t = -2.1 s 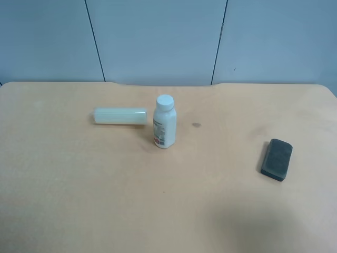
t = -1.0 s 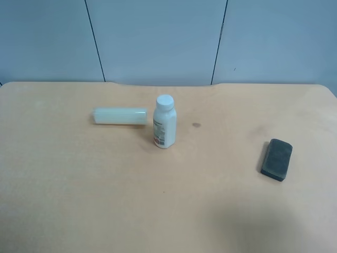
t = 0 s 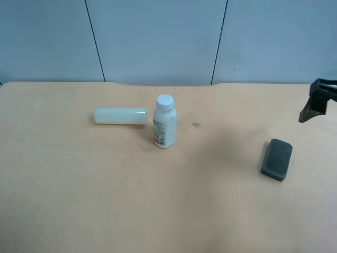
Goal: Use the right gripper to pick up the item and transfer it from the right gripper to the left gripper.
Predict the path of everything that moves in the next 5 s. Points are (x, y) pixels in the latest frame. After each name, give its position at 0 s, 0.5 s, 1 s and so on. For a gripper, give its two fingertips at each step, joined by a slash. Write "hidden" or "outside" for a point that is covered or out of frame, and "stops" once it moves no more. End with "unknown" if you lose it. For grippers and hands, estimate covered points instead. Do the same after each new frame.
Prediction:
black whiteboard eraser: (276, 160) (276, 160) (276, 160) (276, 160) (277, 160) (278, 157) (282, 144) (286, 132) (268, 129) (235, 141) (210, 145)
right gripper: (300, 122)/(336, 139) (267, 141)/(316, 159) (257, 154)/(304, 170) (254, 161)/(300, 176) (254, 164)/(296, 177) (262, 164)/(290, 173) (269, 153)/(297, 158) (276, 142)/(304, 143) (263, 143)/(289, 136) (235, 154)/(252, 142) (209, 156)/(223, 144)

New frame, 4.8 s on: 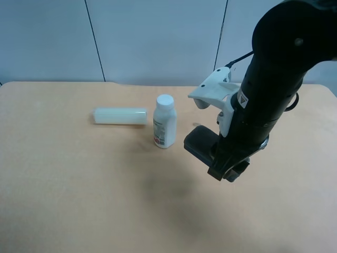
black whiteboard eraser: (215, 153) (197, 129) (159, 107) (126, 94) (94, 93) (69, 92) (57, 89) (56, 92) stops
right gripper: (214, 162)/(228, 151) (199, 143)/(212, 130) (165, 124)/(178, 111) (137, 115)/(149, 101) (111, 117)/(124, 101) (91, 119)/(105, 101) (81, 119)/(96, 100) (73, 136)/(101, 88) (96, 152)/(126, 87) (178, 157)/(203, 83) (292, 227)/(298, 138)
left gripper: outside outside (34, 87)/(9, 135) (51, 69)/(34, 127) (56, 52)/(46, 119) (56, 46)/(50, 116) (54, 67)/(50, 106) (55, 77)/(50, 101) stops

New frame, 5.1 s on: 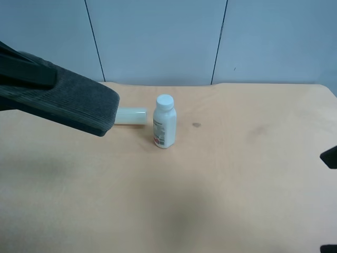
black whiteboard eraser: (57, 93) (57, 93) (57, 93) (57, 93) (57, 93) (56, 95) (55, 99) (53, 102) (47, 105) (32, 98) (38, 109)
left gripper: (55, 79)/(51, 100) (55, 79)/(51, 100) (55, 79)/(51, 100) (55, 79)/(51, 100) (55, 79)/(51, 100) (55, 81)/(51, 102) (54, 85)/(50, 105) (53, 90)/(48, 109) (51, 96)/(45, 113) (40, 94)/(35, 108) (45, 105)/(38, 114)

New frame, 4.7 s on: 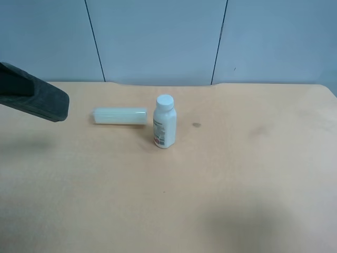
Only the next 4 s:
black whiteboard eraser: (24, 92) (49, 122) (78, 137) (81, 143) (78, 148) (75, 151) stops
left gripper: (33, 89)/(28, 102) (54, 117)/(47, 124) (81, 132)/(72, 138) (92, 124)/(69, 134) (89, 122)/(58, 129) (67, 107)/(29, 111) (17, 104)/(5, 107) outside outside

